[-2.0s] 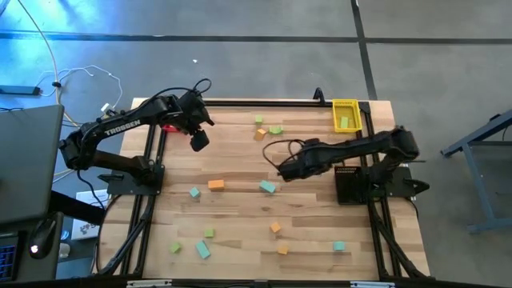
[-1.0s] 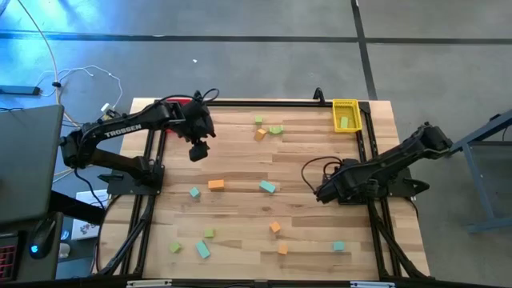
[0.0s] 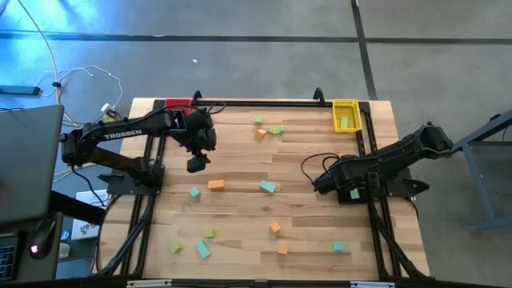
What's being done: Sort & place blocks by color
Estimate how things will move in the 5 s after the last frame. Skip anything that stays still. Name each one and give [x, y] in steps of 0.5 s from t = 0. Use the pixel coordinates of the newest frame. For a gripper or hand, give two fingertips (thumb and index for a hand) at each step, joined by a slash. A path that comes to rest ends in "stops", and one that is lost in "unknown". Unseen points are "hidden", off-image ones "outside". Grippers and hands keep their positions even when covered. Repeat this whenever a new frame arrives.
long orange block: [216, 185] [216, 185] [216, 185] [216, 185] [216, 185] hidden hidden [214, 133] [200, 110] [191, 96] hidden
robot's left gripper: [210, 151]/[210, 162] [209, 158]/[208, 169] [209, 164]/[210, 175] [216, 175]/[216, 186] [217, 179]/[218, 190] [217, 184]/[218, 189] [221, 169]/[222, 174] [209, 130]/[211, 134] [186, 111]/[190, 113] [187, 107]/[192, 108] [187, 93]/[193, 92]
robot's right gripper: [349, 183]/[357, 183] [333, 151]/[342, 152] [328, 128]/[336, 126] [326, 114]/[334, 111] [327, 113]/[335, 109] [327, 113]/[335, 109] [324, 114]/[332, 110] [310, 113]/[317, 109] [292, 102]/[299, 97] [280, 101]/[285, 97] [281, 100]/[285, 95]

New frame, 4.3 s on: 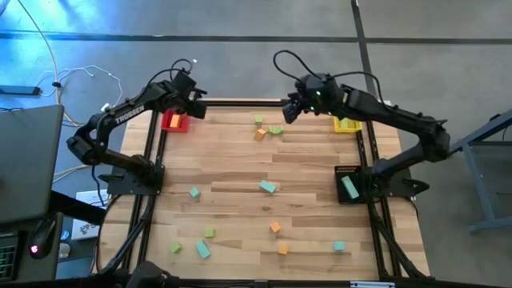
long orange block: [191, 96] hidden hidden [186, 102] [184, 101] [184, 95] [178, 90] [180, 102] [182, 113] stops
hand on the left: outside outside [163, 280]/[156, 274] [163, 280]/[152, 275] [164, 276]/[150, 273] [166, 268]/[149, 267] [157, 266]/[138, 268] [154, 271]/[133, 270] [156, 275]/[133, 273] [162, 278]/[139, 275] outside
robot's left gripper: [187, 109]/[192, 110] [189, 102]/[194, 102] [185, 92]/[190, 91] [183, 99]/[188, 99] [178, 100]/[184, 101] [179, 95]/[185, 96] [172, 88]/[178, 90] [170, 96]/[177, 98] [174, 97]/[183, 100] [193, 93]/[201, 97] [212, 95]/[218, 101]
robot's right gripper: [282, 101]/[287, 96] [279, 102]/[284, 97] [281, 100]/[286, 95] [283, 103]/[287, 98] [286, 107]/[290, 102] [288, 111]/[292, 105] stops

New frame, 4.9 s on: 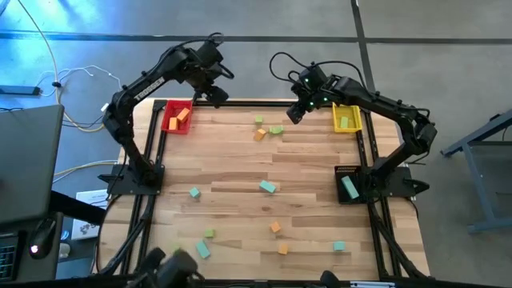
green arch block: [276, 130] [276, 130] [276, 130] [276, 130] [276, 130] [276, 130] [279, 130] [282, 130] hidden [342, 113] [344, 114]
robot's left gripper: [209, 92]/[216, 98] [220, 105]/[224, 112] [218, 110]/[222, 118] stops
robot's right gripper: [287, 113]/[292, 108] [275, 113]/[280, 106] [271, 114]/[274, 106] [275, 125]/[276, 116] [279, 131]/[279, 122] [279, 135]/[279, 126] [280, 136]/[281, 132] [289, 139]/[291, 135] [310, 121]/[315, 119] [335, 115]/[340, 113] [341, 118]/[346, 117]

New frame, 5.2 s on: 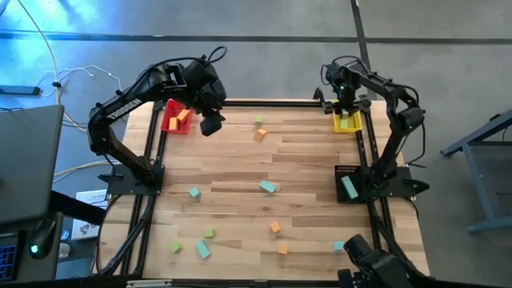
robot's left gripper: [221, 110]/[224, 119] [221, 110]/[224, 119] [218, 114]/[222, 122] [218, 126]/[225, 134] [229, 154]/[235, 163] [219, 168]/[226, 176] [197, 174]/[204, 181] [188, 185]/[195, 192] [193, 189]/[200, 195] stops
robot's right gripper: [342, 119]/[347, 118] [341, 121]/[350, 119] [341, 116]/[350, 113] [336, 115]/[344, 110] [331, 127]/[337, 120] [326, 139]/[330, 131] [316, 142]/[320, 133] [307, 138]/[311, 130] [309, 132]/[314, 123] [309, 132]/[314, 124] [309, 137]/[314, 128]

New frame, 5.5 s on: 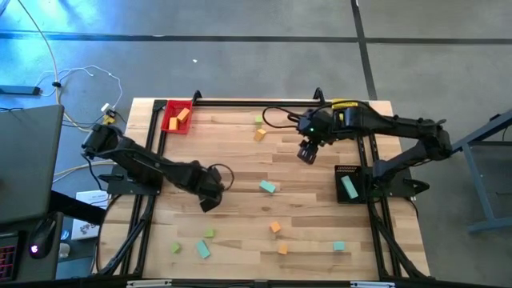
teal cube: hidden [244, 168] [254, 152] [258, 138] [257, 134] [257, 134] [257, 134] [262, 130] hidden hidden hidden
robot's left gripper: [207, 185]/[209, 190] [238, 170]/[240, 175] [256, 151]/[256, 155] [260, 136]/[259, 140] [259, 132]/[258, 136] [259, 132]/[258, 137] [259, 132]/[258, 136] [259, 128]/[258, 135] [251, 126]/[255, 135] [248, 137]/[251, 146] [248, 141]/[250, 151]
robot's right gripper: [300, 145]/[304, 136] [297, 156]/[298, 145] [284, 163]/[283, 151] [271, 152]/[271, 140] [264, 143]/[264, 131] [253, 139]/[253, 127] [253, 135]/[253, 129] [258, 132]/[259, 126] [281, 138]/[284, 133] [315, 149]/[320, 145] [338, 165]/[343, 162]

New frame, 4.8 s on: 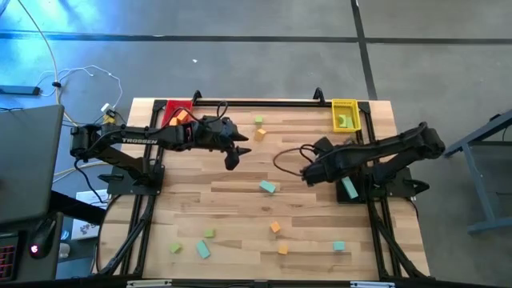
robot's left gripper: [248, 140]/[251, 150] [247, 136]/[250, 146] [242, 142]/[245, 152] [235, 142]/[237, 152] [220, 152]/[222, 162] [217, 177]/[218, 188] [206, 191]/[208, 202] [183, 212]/[186, 221] [171, 226]/[177, 234] [171, 237]/[177, 246] [172, 241]/[178, 250]
robot's right gripper: [325, 156]/[331, 152] [349, 174]/[354, 172] [346, 183]/[355, 179] [337, 176]/[348, 171] [327, 163]/[338, 159] [325, 160]/[335, 155] [320, 161]/[331, 156] [315, 161]/[326, 157] stops

